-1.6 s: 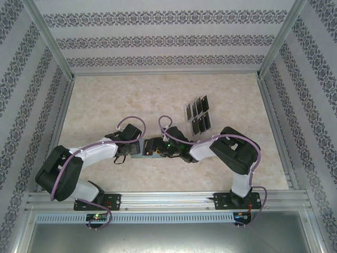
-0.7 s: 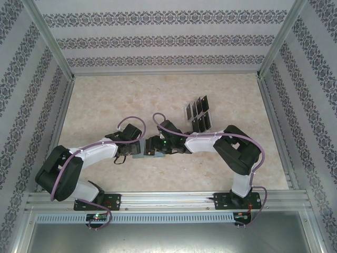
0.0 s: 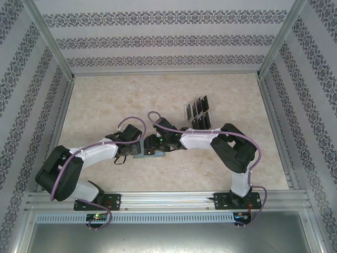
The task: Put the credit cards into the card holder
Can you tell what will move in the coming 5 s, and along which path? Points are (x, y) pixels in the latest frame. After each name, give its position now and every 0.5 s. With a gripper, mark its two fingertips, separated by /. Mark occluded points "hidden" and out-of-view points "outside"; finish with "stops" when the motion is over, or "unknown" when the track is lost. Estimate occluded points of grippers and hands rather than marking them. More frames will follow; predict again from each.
robot's right gripper: (146, 145)/(155, 147) (149, 145)/(157, 146) (147, 144)/(156, 145) (144, 144)/(153, 144) (147, 143)/(157, 144) (154, 145)/(156, 145) (157, 144)/(157, 144) (155, 145)/(155, 145) (151, 145)/(151, 145) (150, 145)/(150, 145) (152, 143)/(152, 143)

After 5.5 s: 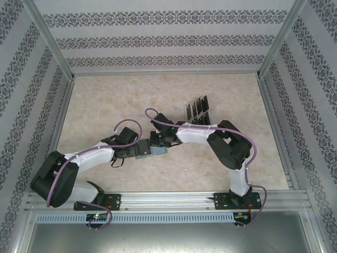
robot's left gripper: (119, 152)/(134, 150) (120, 152)/(134, 150) (120, 152)/(134, 150) (120, 152)/(134, 150) (118, 149)/(134, 146) (117, 144)/(134, 140) (118, 145)/(135, 141) (118, 146)/(136, 142) (116, 150)/(134, 146) stops
robot's right gripper: (152, 143)/(152, 143) (149, 145)/(149, 145) (148, 145)/(148, 145) (148, 145)/(148, 145) (148, 146)/(148, 146) (147, 147)/(147, 147) (147, 147)/(149, 148) (154, 137)/(162, 138) (154, 145)/(162, 145) (153, 147)/(161, 147) (150, 147)/(157, 147)

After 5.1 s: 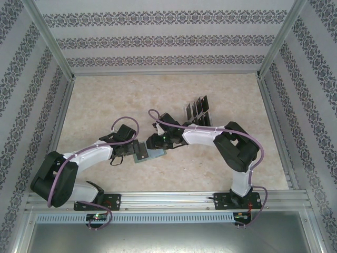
robot's left gripper: (117, 151)/(135, 147) (108, 146)/(126, 139) (103, 143)/(121, 135) (114, 147)/(132, 142) (119, 150)/(138, 147) stops
robot's right gripper: (148, 147)/(155, 147) (140, 151)/(146, 151) (134, 154)/(140, 154) (161, 126)/(168, 125) (187, 112)/(193, 112) (195, 125)/(200, 124) (195, 125)/(198, 125) (196, 124)/(200, 123) (196, 125)/(201, 124) (196, 126)/(200, 125) (195, 126)/(197, 125)

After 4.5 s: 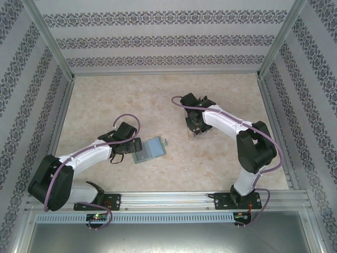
black credit card: (195, 126) (193, 125) (191, 124) (190, 123) (191, 121) (187, 119) (176, 123) (157, 138) (153, 140) (152, 142) (150, 144)
robot's left gripper: (119, 148)/(137, 145) (119, 148)/(137, 145) (119, 148)/(137, 145) (119, 148)/(137, 145) (119, 148)/(137, 145) (119, 148)/(137, 145) (124, 149)/(143, 149) (119, 153)/(138, 153) (117, 155)/(136, 154) stops
robot's right gripper: (196, 126)/(200, 125) (195, 126)/(197, 125) (193, 125)/(196, 125) (194, 125)/(196, 125) (194, 125)/(194, 125) (196, 118)/(196, 118) (179, 123)/(179, 123) (160, 136)/(160, 136) (156, 139)/(156, 139) (155, 142)/(155, 142) (154, 143)/(154, 143)

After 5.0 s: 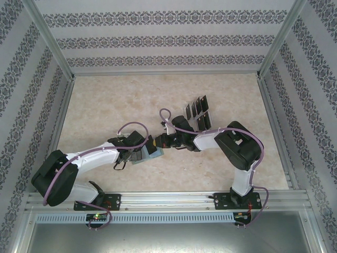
black credit card: (150, 144) (150, 144) (150, 145) (149, 146) (149, 147) (147, 149) (146, 149) (144, 150) (144, 150) stops
robot's left gripper: (116, 155)/(135, 154) (116, 155)/(135, 154) (116, 155)/(135, 154) (116, 155)/(135, 154) (116, 155)/(135, 154) (116, 155)/(135, 154) (116, 155)/(135, 154) (115, 154)/(134, 151) (107, 160)/(126, 156) stops
robot's right gripper: (154, 143)/(154, 143) (154, 144)/(155, 144) (153, 143)/(154, 143) (153, 145)/(154, 145) (153, 146)/(153, 146) (151, 147)/(151, 147) (149, 148)/(150, 148) (148, 149)/(149, 149) (148, 149)/(149, 149) (147, 149)/(147, 149) (146, 150)/(146, 150)

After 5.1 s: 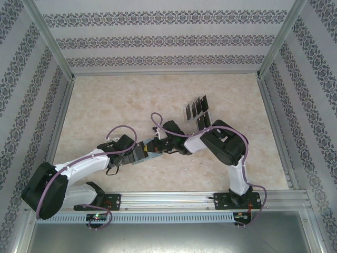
robot's left gripper: (109, 161)/(128, 157) (109, 161)/(128, 157) (109, 161)/(128, 157) (109, 161)/(128, 157) (109, 161)/(128, 157) (109, 161)/(128, 157) (109, 161)/(128, 157) (109, 161)/(128, 157) (108, 159)/(127, 154) (106, 154)/(125, 148) (108, 152)/(127, 147)
robot's right gripper: (145, 150)/(145, 150) (143, 148)/(146, 149) (148, 147)/(150, 147) (147, 147)/(147, 147) (147, 149)/(147, 149) (148, 149)/(148, 149) (145, 150)/(145, 150) (144, 151)/(144, 150) (147, 145)/(147, 145) (150, 145)/(150, 145) (156, 143)/(157, 143)

